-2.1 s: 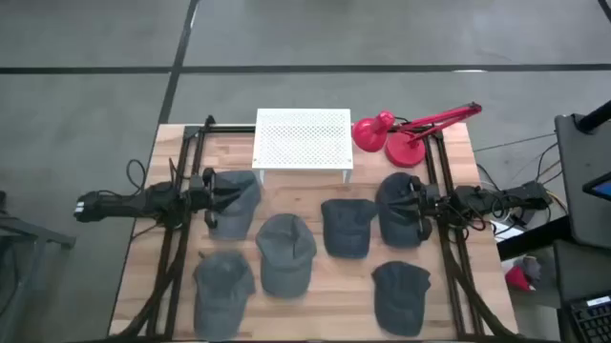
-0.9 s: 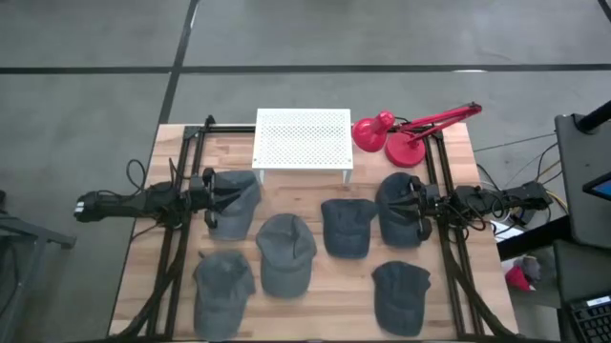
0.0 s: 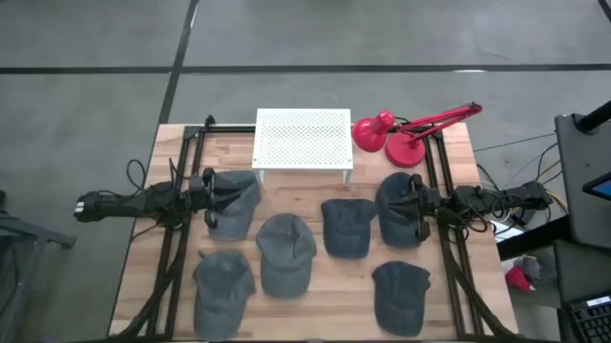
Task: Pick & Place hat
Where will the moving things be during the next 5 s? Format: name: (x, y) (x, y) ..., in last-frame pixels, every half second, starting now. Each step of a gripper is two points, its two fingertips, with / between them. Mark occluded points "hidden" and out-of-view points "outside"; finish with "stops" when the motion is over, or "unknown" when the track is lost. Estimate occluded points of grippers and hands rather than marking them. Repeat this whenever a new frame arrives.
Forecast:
robot's right gripper: (389, 206)/(389, 204) (394, 195)/(394, 193) (395, 186)/(395, 184) (418, 189)/(419, 188) (418, 193)/(423, 191) (411, 201)/(425, 197) (409, 207)/(424, 201) (412, 206)/(428, 203) (417, 205)/(432, 202) (424, 211)/(435, 207) (420, 212)/(432, 208)

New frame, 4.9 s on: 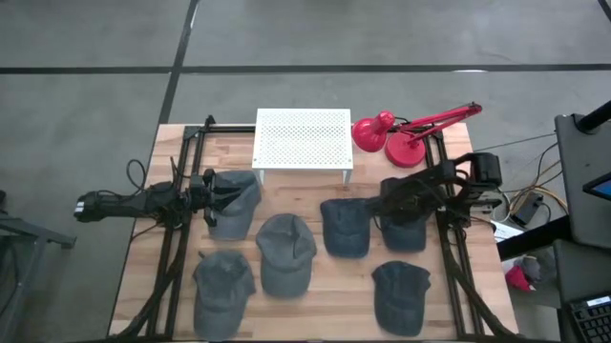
navy cap: (404, 214) (384, 209) (392, 209) (396, 211) (395, 211) (356, 180) (325, 144) (324, 129) (328, 126) (329, 130) (330, 131)
robot's right gripper: (423, 213)/(434, 209) (398, 206)/(410, 204) (411, 206)/(414, 206) (411, 208)/(411, 208) (407, 197)/(407, 197) (365, 160)/(365, 160) (342, 127)/(342, 127) (349, 111)/(349, 111) (349, 116)/(349, 117) (351, 123)/(351, 123) (352, 121)/(352, 121)

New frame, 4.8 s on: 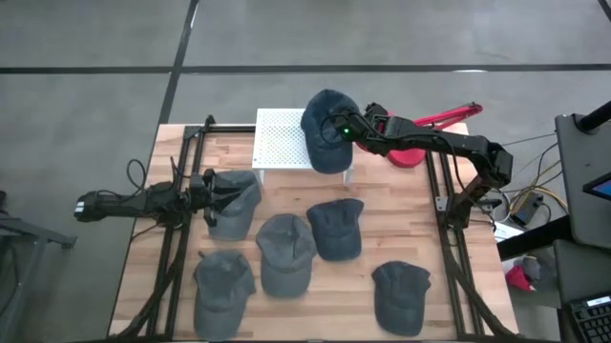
robot's right gripper: (351, 122)/(351, 122) (352, 122)/(352, 122) (353, 121)/(353, 121) (351, 125)/(353, 126) (349, 126)/(351, 127) (353, 129)/(355, 130) (353, 127)/(356, 129) (348, 127)/(357, 133) (341, 129)/(351, 133) (367, 185)/(377, 183) (395, 234)/(405, 229)

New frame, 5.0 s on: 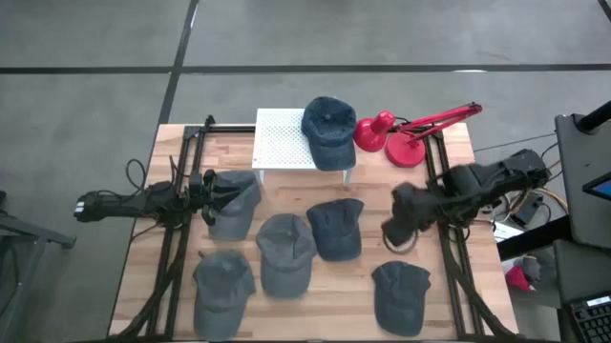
navy cap: (400, 297) (400, 297) (400, 297) (400, 297) (400, 297) (399, 297) (391, 282) (380, 265) (367, 214) (350, 156) (338, 135)
robot's right gripper: (395, 234)/(405, 229) (422, 269)/(434, 266) (416, 291)/(428, 290) (419, 286)/(431, 284) (412, 290)/(423, 289) (411, 289)/(417, 288) (414, 290)/(414, 290) (397, 259)/(397, 259) (381, 200)/(381, 200) (376, 149)/(376, 149) (350, 116)/(350, 116)

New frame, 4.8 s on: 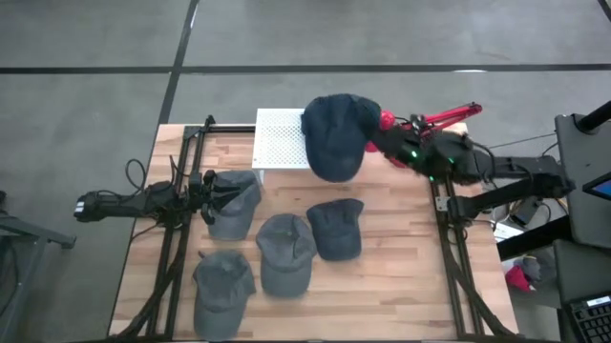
robot's right gripper: (362, 126)/(362, 126) (340, 103)/(340, 103) (347, 107)/(347, 107) (346, 115)/(346, 115) (350, 120)/(350, 120) (349, 118)/(352, 119) (349, 116)/(356, 118) (354, 129)/(359, 130) (347, 165)/(351, 164) (352, 201)/(355, 200) (355, 209)/(362, 208)

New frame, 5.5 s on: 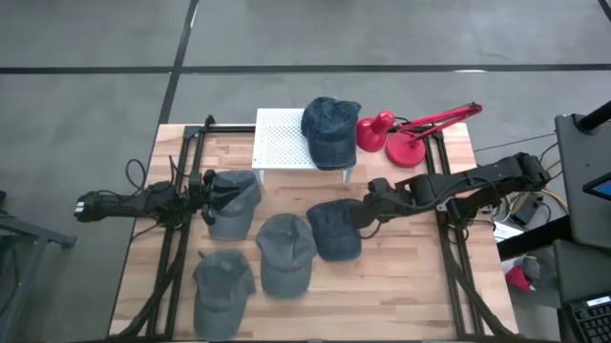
navy cap: (336, 229) (336, 229) (336, 229) (336, 229) (336, 229) (334, 229) (330, 231) (330, 233) (336, 235) (320, 210) (298, 178)
robot's right gripper: (358, 217)/(370, 214) (357, 218)/(371, 216) (352, 220)/(365, 218) (349, 217)/(361, 215) (344, 215)/(355, 213) (344, 216)/(356, 214) (338, 227)/(350, 225) (346, 221)/(349, 220) (344, 216)/(344, 215) (337, 209)/(337, 209) (314, 173)/(314, 173)

